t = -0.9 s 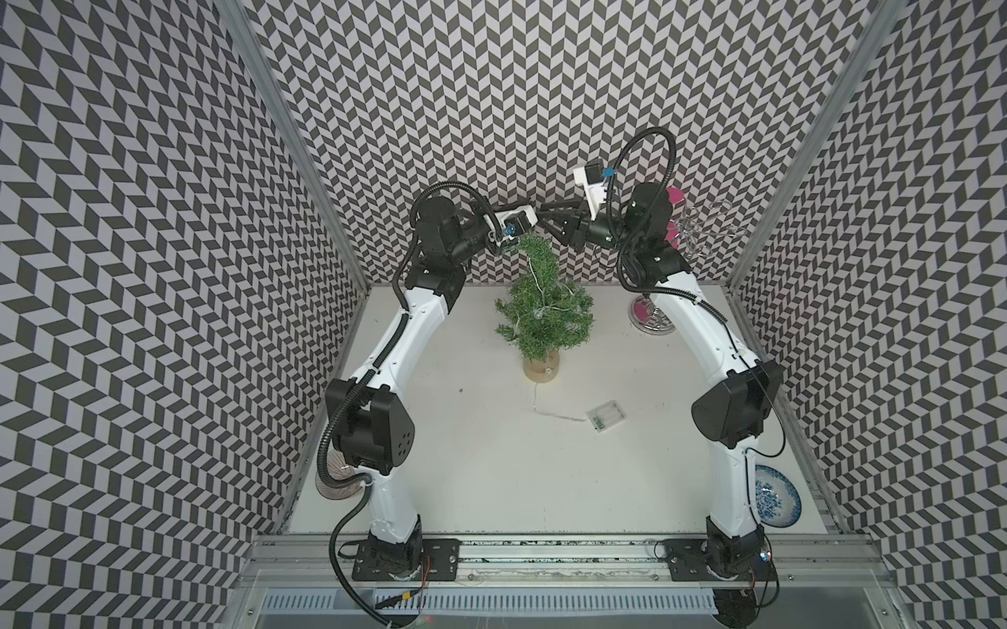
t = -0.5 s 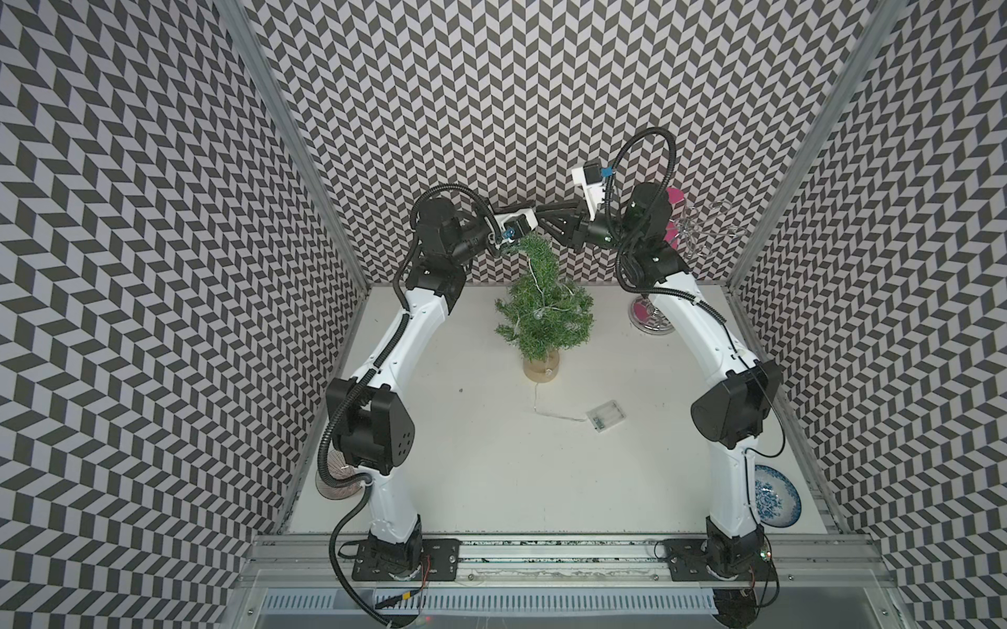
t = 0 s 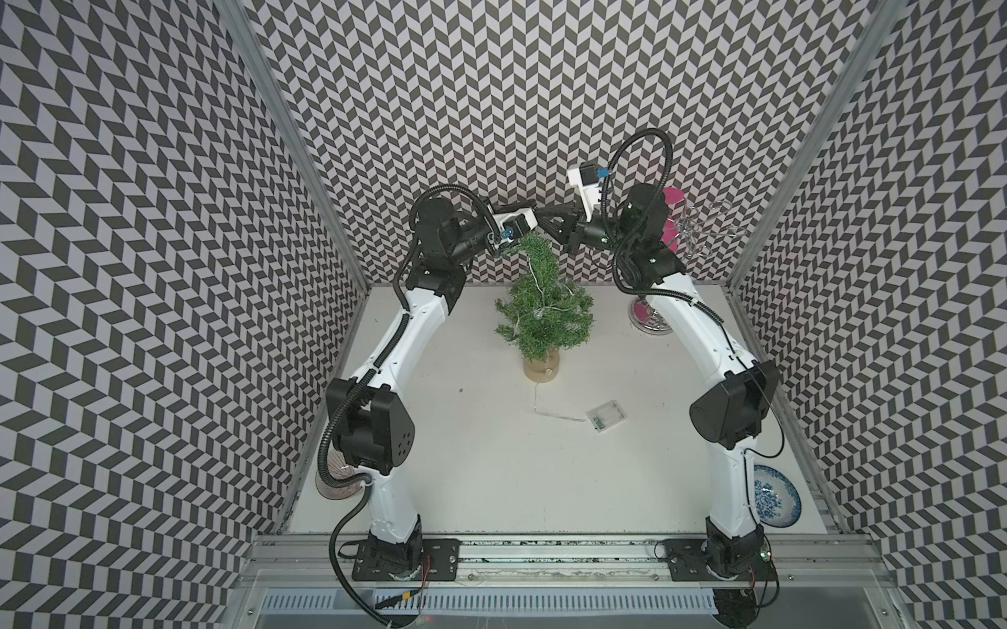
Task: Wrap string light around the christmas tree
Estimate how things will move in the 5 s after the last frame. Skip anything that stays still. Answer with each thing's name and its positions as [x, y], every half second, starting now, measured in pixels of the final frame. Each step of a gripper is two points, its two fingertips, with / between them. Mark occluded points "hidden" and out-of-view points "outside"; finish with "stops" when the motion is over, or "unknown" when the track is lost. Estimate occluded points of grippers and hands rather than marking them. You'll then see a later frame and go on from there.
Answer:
robot's left gripper: [533, 199]/[535, 203] [518, 187]/[532, 212] [489, 193]/[510, 219] [468, 213]/[491, 235] [466, 219]/[490, 239] [465, 221]/[490, 241] [463, 245]/[488, 264] [448, 272]/[483, 298] [433, 297]/[471, 314] [412, 353]/[451, 353] [411, 368]/[451, 371]
robot's right gripper: [532, 214]/[532, 213] [531, 219]/[531, 218] [534, 207]/[535, 207] [537, 219]/[537, 218] [536, 238]/[537, 235] [539, 266]/[547, 247] [553, 273]/[565, 250] [582, 287]/[603, 265] [625, 310]/[661, 296] [668, 353]/[711, 358] [687, 380]/[728, 392]

